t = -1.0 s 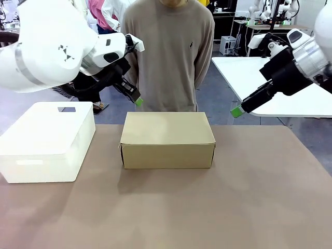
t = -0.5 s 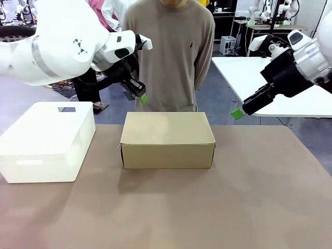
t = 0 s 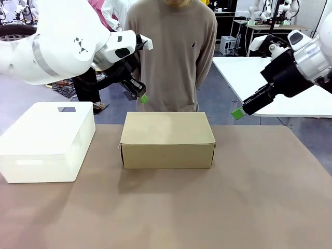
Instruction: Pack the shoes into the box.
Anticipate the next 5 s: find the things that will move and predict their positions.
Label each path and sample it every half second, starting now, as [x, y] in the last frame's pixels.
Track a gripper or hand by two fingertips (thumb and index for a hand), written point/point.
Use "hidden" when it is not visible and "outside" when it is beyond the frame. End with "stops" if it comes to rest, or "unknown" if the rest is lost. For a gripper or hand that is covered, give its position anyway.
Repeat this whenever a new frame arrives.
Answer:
robot's left gripper: [145, 100]/[145, 100] [145, 101]/[145, 101] [152, 107]/[152, 107] [161, 106]/[161, 106] [166, 108]/[166, 108] [167, 111]/[166, 111] [166, 119]/[166, 119] [166, 118]/[166, 118] [165, 106]/[165, 106] stops
robot's right gripper: [244, 106]/[233, 116] [246, 100]/[234, 109] [252, 94]/[237, 103] [253, 90]/[236, 99] stops

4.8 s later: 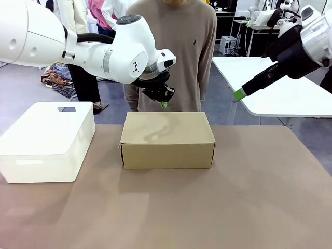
brown cardboard shoe box: [168, 141] [168, 141] [168, 141] [168, 141] [168, 141] [168, 141] [182, 132] [244, 99] [264, 91] [271, 90] [273, 90]
hand on the left: outside outside outside [144, 111]/[138, 117] [110, 115]/[114, 126] [124, 115]/[122, 127] [136, 110]/[133, 122] [214, 89]/[221, 103] [244, 88]/[253, 101] [258, 92]/[267, 103] [218, 103]/[221, 110]
hand on the right: outside outside outside [211, 118]/[212, 123] [219, 117]/[219, 128] [206, 116]/[212, 126] [213, 103]/[220, 112] [245, 72]/[248, 78] [247, 66]/[249, 70] [241, 66]/[243, 71] outside
robot's left gripper: [166, 107]/[165, 107] [166, 107]/[165, 107] [154, 105]/[154, 105] [131, 106]/[129, 105] [101, 122]/[95, 114] [77, 130]/[73, 113] stops

